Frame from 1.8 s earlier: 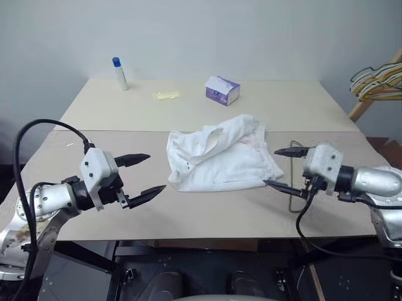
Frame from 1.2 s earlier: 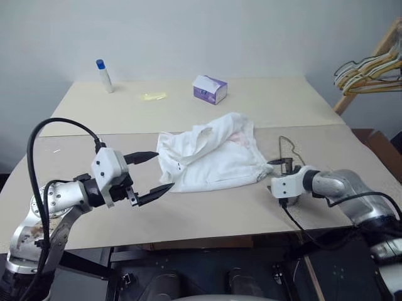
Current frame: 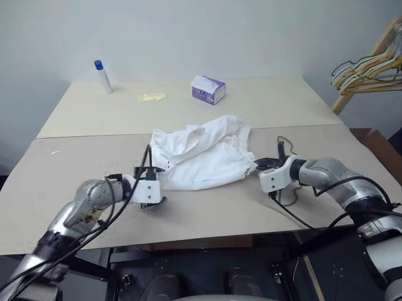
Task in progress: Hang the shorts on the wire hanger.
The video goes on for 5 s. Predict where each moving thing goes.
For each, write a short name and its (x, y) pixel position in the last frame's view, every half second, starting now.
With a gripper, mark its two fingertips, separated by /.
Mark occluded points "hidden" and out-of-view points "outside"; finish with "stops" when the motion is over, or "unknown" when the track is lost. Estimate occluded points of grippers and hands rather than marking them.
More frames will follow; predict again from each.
white shorts: (203, 156) (200, 155) (197, 157) (198, 176) (198, 178) (201, 179) (202, 181) (202, 179) (200, 176) (195, 171) (197, 125)
left gripper: (165, 170)/(166, 198) (167, 173)/(165, 180) (160, 169)/(160, 172) (156, 164)/(156, 166) (163, 165)/(161, 174) (186, 192)/(183, 221) (182, 204)/(175, 228) (175, 204)/(172, 214) (156, 201)/(156, 205) (140, 184)/(139, 187) (154, 95)/(154, 98)
right gripper: (254, 162)/(256, 167) (254, 160)/(255, 165) (252, 161)/(254, 166) (261, 156)/(262, 159) (260, 143)/(261, 146) (258, 149)/(259, 153) (257, 153)/(258, 157) (257, 153)/(258, 156) (260, 160)/(260, 164) (261, 166)/(262, 170) (253, 96)/(253, 99)

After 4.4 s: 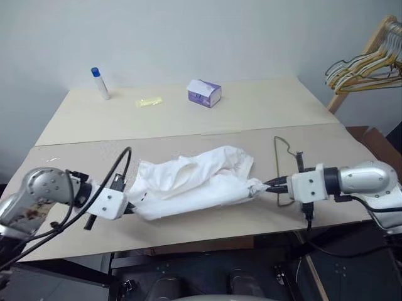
white shorts: (195, 182) (197, 125) (199, 128) (201, 140) (189, 171) (189, 184) (188, 191) (186, 193) (190, 192) (186, 193) (181, 196)
olive wire hanger: (292, 170) (293, 170) (288, 169) (284, 168) (287, 169) (287, 169) (287, 169) (286, 168) (290, 168) (277, 134) (241, 137)
left gripper: (136, 208)/(136, 211) (154, 90)/(155, 93) (153, 115)/(153, 118) (147, 161)/(147, 164) (145, 227)/(144, 230) (153, 231)/(149, 251) (148, 180)/(150, 215) (174, 153)/(180, 187) (175, 147)/(183, 181) (176, 128)/(187, 159) (186, 124)/(196, 152)
right gripper: (263, 184)/(264, 189) (252, 92)/(252, 95) (256, 113)/(256, 116) (258, 142)/(258, 145) (254, 175)/(256, 179) (257, 190)/(259, 202) (287, 177)/(276, 200) (291, 182)/(280, 195) (290, 190)/(289, 194) (299, 155)/(299, 158) (275, 141)/(275, 143)

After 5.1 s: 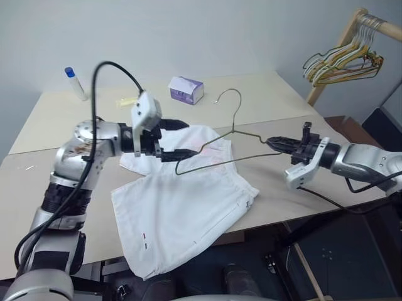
white shorts: (180, 196) (178, 197) (178, 197) (182, 195) (186, 193) (188, 192) (190, 191) (190, 191) (190, 191) (191, 191) (194, 191)
olive wire hanger: (231, 142) (227, 142) (224, 135) (223, 141) (222, 147) (223, 148) (229, 147) (258, 147) (282, 150) (286, 162) (288, 164)
left gripper: (190, 125)/(199, 152) (189, 156)/(195, 178) (192, 166)/(192, 167) (187, 163)/(187, 165) (183, 160)/(183, 162) (183, 160)/(183, 162) (180, 155)/(181, 160) (169, 133)/(176, 157) (168, 135)/(177, 163) (170, 143)/(179, 172) (169, 144)/(178, 174)
right gripper: (266, 140)/(266, 143) (263, 139)/(263, 141) (261, 130)/(261, 133) (262, 135)/(261, 149) (264, 139)/(261, 164) (256, 151)/(255, 164) (254, 164)/(253, 167) (276, 178)/(275, 180) (288, 188)/(288, 190) (288, 200)/(288, 202) (288, 200)/(288, 202)

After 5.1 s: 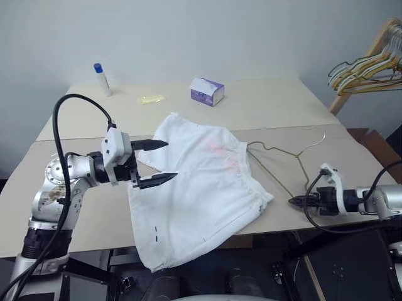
white shorts: (194, 191) (193, 191) (199, 189) (201, 187) (197, 187) (190, 191) (188, 193) stops
olive wire hanger: (288, 164) (278, 162) (263, 159) (268, 149) (249, 142) (224, 139) (220, 144) (220, 147) (216, 141) (213, 133) (209, 133)
left gripper: (168, 144)/(178, 174) (166, 145)/(175, 176) (160, 147)/(170, 178) (161, 146)/(172, 177) (168, 128)/(175, 162) (174, 107)/(177, 144) (178, 137)/(181, 164) (183, 150)/(184, 154) (182, 149)/(182, 153) (179, 149)/(180, 153) (176, 151)/(177, 155)
right gripper: (288, 200)/(288, 202) (284, 198)/(284, 200) (273, 191)/(273, 193) (274, 181)/(274, 183) (268, 167)/(268, 169) (259, 155)/(259, 157) (254, 163)/(253, 166) (255, 166)/(254, 169) (254, 164)/(246, 174) (246, 170)/(235, 179) (240, 173)/(236, 176)

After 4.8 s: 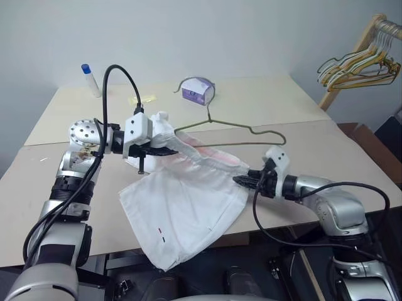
white shorts: (184, 192) (190, 191) (195, 190) (207, 187) (210, 186) (214, 186) (216, 187) (220, 189) (242, 186) (289, 169) (348, 183)
olive wire hanger: (211, 129) (206, 140) (202, 150) (202, 154) (205, 145) (210, 145) (214, 145) (224, 146) (269, 145) (349, 134) hidden
left gripper: (178, 149)/(179, 152) (173, 155)/(173, 159) (167, 162)/(167, 165) (168, 164)/(168, 167) (170, 159)/(171, 163) (175, 157)/(176, 161) (178, 156)/(179, 160) (175, 135)/(179, 149) (179, 94)/(191, 121) (203, 74)/(222, 92) (201, 70)/(220, 90)
right gripper: (237, 175)/(232, 179) (244, 169)/(241, 172) (251, 163)/(249, 166) (250, 160)/(247, 163) (258, 161)/(248, 181) (251, 151)/(245, 172) (246, 151)/(242, 166) (252, 168)/(250, 171) (280, 177)/(279, 180) (329, 169)/(328, 172) outside

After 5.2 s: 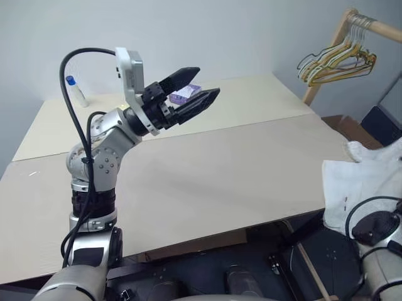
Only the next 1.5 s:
white shorts: (372, 188) (375, 193) (379, 195) (384, 195)
left gripper: (200, 69)/(220, 90) (199, 72)/(219, 94) (197, 73)/(216, 96) (190, 73)/(210, 97)

